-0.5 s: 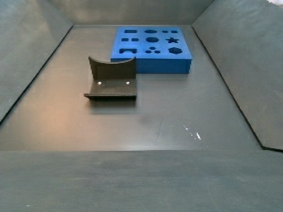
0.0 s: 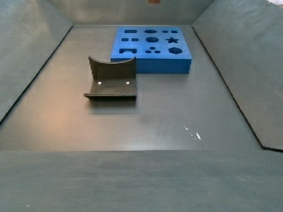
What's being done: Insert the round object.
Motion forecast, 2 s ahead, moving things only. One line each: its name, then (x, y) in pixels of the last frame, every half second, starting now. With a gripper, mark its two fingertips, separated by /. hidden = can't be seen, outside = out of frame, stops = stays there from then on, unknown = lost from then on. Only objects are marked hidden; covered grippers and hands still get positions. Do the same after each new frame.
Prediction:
brown cylindrical peg: (154, 0) (155, 7) (155, 19) (153, 24) (151, 33)
robot gripper: outside (147, 1)/(164, 2) (147, 15)/(164, 15) (145, 21)/(161, 21) (143, 30)/(159, 30)

